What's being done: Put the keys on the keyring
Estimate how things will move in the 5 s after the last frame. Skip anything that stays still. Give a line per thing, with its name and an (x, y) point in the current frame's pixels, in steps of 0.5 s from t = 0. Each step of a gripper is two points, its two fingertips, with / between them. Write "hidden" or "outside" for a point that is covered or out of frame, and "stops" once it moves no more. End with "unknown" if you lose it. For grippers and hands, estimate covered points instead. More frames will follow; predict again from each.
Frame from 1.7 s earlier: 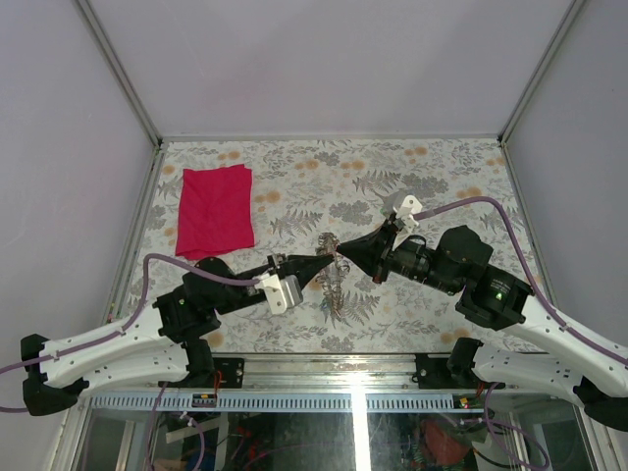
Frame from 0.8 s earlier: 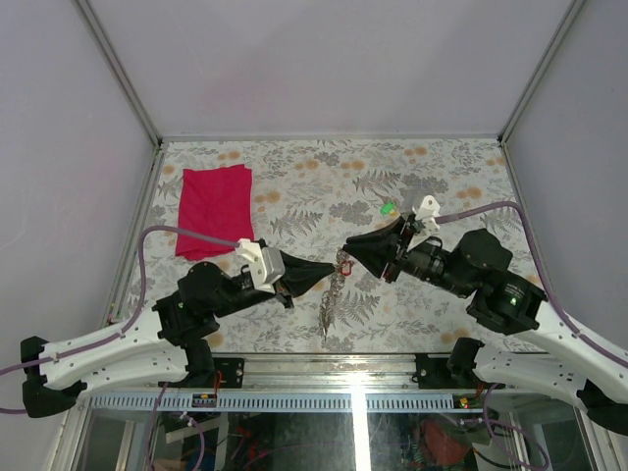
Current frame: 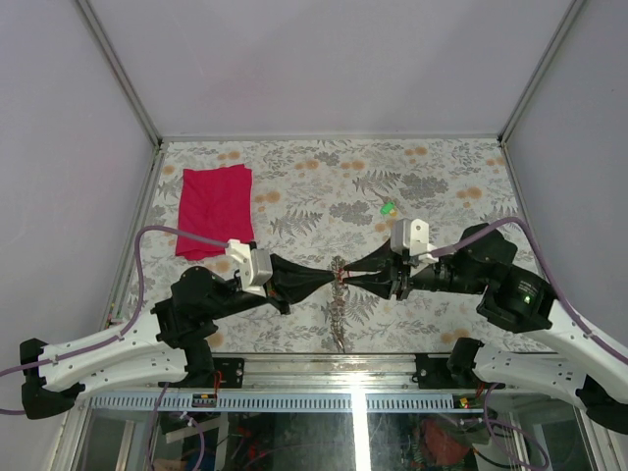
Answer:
large metal keyring with clips: (338, 300) (336, 293) (340, 310) (333, 305) (334, 305) (333, 307) (333, 309) (333, 311) (338, 308) (339, 307) (325, 279)
key with red tag: (342, 277) (338, 276) (335, 286) hidden (346, 287) (347, 288) (348, 289) (348, 290) (343, 289) (344, 281) (327, 254)
robot's left gripper: (336, 277)/(336, 277) (337, 278)/(337, 278) (335, 272)/(337, 281) (338, 273)/(341, 288) (328, 263)/(334, 285) (341, 279)/(343, 300) (338, 279)/(340, 296) (339, 281)/(340, 294) (342, 288)/(342, 288) (341, 285)/(341, 285) (324, 247)/(324, 247)
robot's right gripper: (343, 278)/(344, 268) (338, 276)/(339, 271) (337, 280)/(337, 280) (339, 282)/(339, 282) (341, 283)/(341, 283) (340, 283)/(340, 283) (339, 283)/(339, 283) (340, 285)/(340, 285) (339, 285)/(339, 285) (345, 288)/(345, 269) (359, 259)/(375, 232)

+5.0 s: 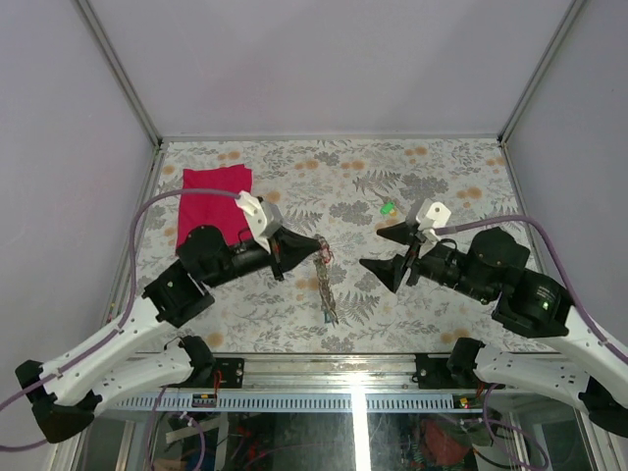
large metal keyring with clips: (325, 279) (305, 253) (299, 252) (302, 265) (300, 268) (299, 263) (299, 267) (298, 265) (301, 274) (300, 268) (303, 253)
key with red tag: (327, 254) (296, 227) (291, 231) (299, 244) (297, 243) (290, 244) (289, 249) (289, 245) (296, 252) (291, 249) (293, 234)
robot's left gripper: (323, 246)/(323, 246) (302, 229)/(302, 229) (295, 230)/(295, 230) (297, 237)/(297, 237) (296, 239)/(296, 239) (294, 241)/(294, 241) (293, 241)/(293, 241) (292, 242)/(292, 242) (292, 242)/(292, 242) (292, 241)/(292, 241) (297, 230)/(297, 230)
robot's right gripper: (359, 259)/(375, 232) (348, 231)/(367, 215) (369, 210)/(386, 206) (387, 208)/(401, 206) (384, 197)/(394, 195) (382, 199)/(391, 198) (384, 198)/(391, 197) (384, 199)/(385, 199) (387, 203)/(387, 203) (394, 193)/(394, 193) (380, 197)/(380, 197)

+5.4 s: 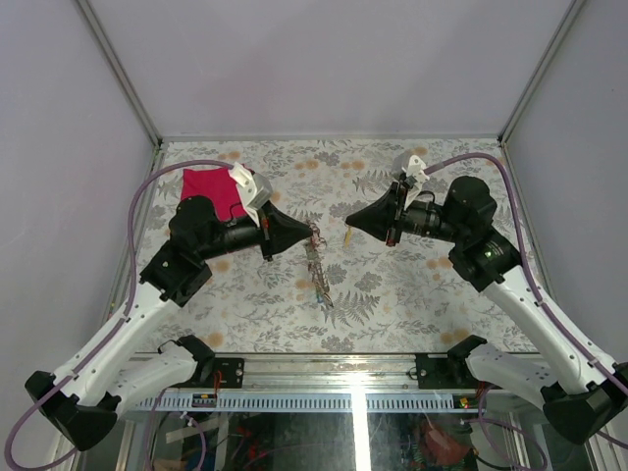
large metal keyring with clips: (317, 263) (316, 252) (327, 265) (327, 266) (322, 264) (325, 267) (326, 261) (323, 263) (324, 261) (326, 265) (324, 274)
key with red tag: (316, 236) (318, 233) (325, 239) (325, 239) (325, 238) (326, 238) (325, 236) (323, 236) (322, 236) (321, 243) (331, 248)
key with yellow tag: (347, 234) (344, 232) (337, 235) (329, 239) (328, 240) (331, 240) (332, 240) (332, 240) (330, 242) (330, 245) (330, 256)
robot's left gripper: (312, 229)/(312, 229) (318, 227)/(318, 227) (322, 229)/(322, 229) (325, 234)/(325, 234) (325, 234)/(325, 234) (325, 232)/(325, 232) (324, 232)/(324, 232) (323, 232)/(323, 232) (323, 233)/(323, 233) (323, 233)/(323, 233) (323, 241)/(323, 241)
robot's right gripper: (347, 219)/(347, 219) (342, 221)/(342, 221) (334, 223)/(334, 223) (326, 228)/(326, 228) (325, 227)/(325, 227) (329, 226)/(329, 226) (332, 228)/(332, 228) (332, 227)/(332, 227) (330, 230)/(330, 230) (333, 238)/(335, 232) (346, 244)/(350, 224)

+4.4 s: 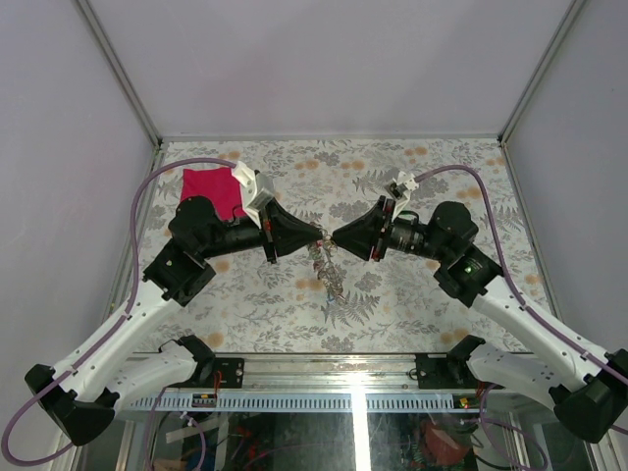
large metal keyring with clips: (327, 264) (324, 273) (322, 278) (323, 279) (325, 279) (322, 280) (322, 278) (324, 278) (323, 278) (336, 273) (339, 280)
key with red tag: (320, 242) (329, 247) (334, 250) (334, 252) (335, 255) (334, 255) (334, 250) (333, 249) (328, 251) (340, 249) (352, 258)
key with yellow tag: (330, 243) (330, 255) (330, 261) (329, 261) (329, 262) (328, 262) (328, 261) (329, 262) (329, 262) (342, 257) (351, 262)
robot's left gripper: (323, 233)/(323, 233) (323, 240)/(323, 240) (323, 247)/(323, 247) (324, 247)/(324, 247) (325, 248)/(325, 248) (325, 247)/(325, 247) (325, 244)/(325, 244) (325, 244)/(325, 244) (325, 242)/(325, 244) (323, 239)/(323, 252) (323, 239)/(324, 253)
robot's right gripper: (331, 238)/(333, 233) (347, 243)/(352, 223) (341, 253)/(340, 238) (337, 248)/(336, 233) (331, 246)/(330, 236) (330, 249)/(329, 236) (331, 254)/(328, 236) (330, 250)/(328, 239) (326, 245)/(326, 245) (337, 244)/(337, 244) (346, 251)/(346, 251)

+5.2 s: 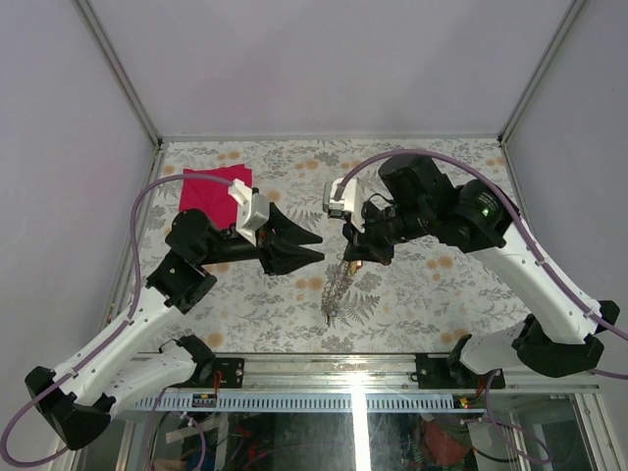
large metal keyring with clips: (337, 287) (327, 290) (328, 294) (331, 293) (333, 290) (329, 283) (327, 281) (322, 288) (310, 286) (306, 284) (306, 278)
key with red tag: (356, 265) (347, 268) (341, 270) (331, 269) (328, 267) (325, 261) (324, 258) (320, 262) (312, 261) (306, 260) (303, 256)
key with yellow tag: (353, 268) (343, 272) (339, 275) (335, 276) (333, 287) (333, 305) (333, 321) stops
robot's left gripper: (324, 242)/(326, 254) (329, 252)/(328, 262) (330, 259)/(329, 267) (330, 265)/(330, 265) (330, 265)/(330, 265) (329, 259)/(329, 259) (327, 257)/(327, 257) (323, 270)/(323, 270) (309, 258)/(309, 258) stops
robot's right gripper: (345, 257)/(345, 257) (334, 264)/(334, 264) (331, 264)/(331, 264) (330, 264)/(330, 264) (337, 262)/(339, 247) (353, 244)/(361, 232) (368, 261)/(381, 249) (352, 270)/(359, 252) (336, 267)/(343, 241) (324, 265)/(328, 242) (314, 261)/(316, 245)

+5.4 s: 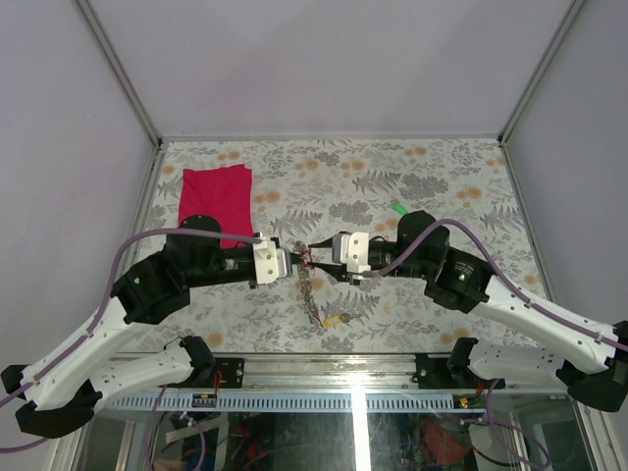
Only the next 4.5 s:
large metal keyring with clips: (307, 282) (301, 279) (302, 280) (305, 285) (304, 281) (302, 279) (300, 279) (298, 272) stops
key with red tag: (307, 258) (305, 256) (304, 258) (306, 261) (309, 255) (313, 256) (314, 256) (306, 248) (301, 242) (300, 242)
robot's left gripper: (304, 261)/(304, 261) (303, 262)/(303, 262) (302, 262)/(302, 262) (302, 260)/(302, 262) (301, 257)/(302, 262) (303, 259)/(303, 259) (301, 256)/(301, 256) (296, 248)/(296, 248) stops
robot's right gripper: (307, 262)/(308, 247) (303, 261)/(304, 251) (301, 260)/(301, 260) (302, 260)/(302, 260) (303, 260)/(303, 260) (304, 262)/(304, 259) (310, 263)/(312, 248) (335, 275)/(344, 262) (340, 303)/(353, 297) (338, 307)/(348, 300)

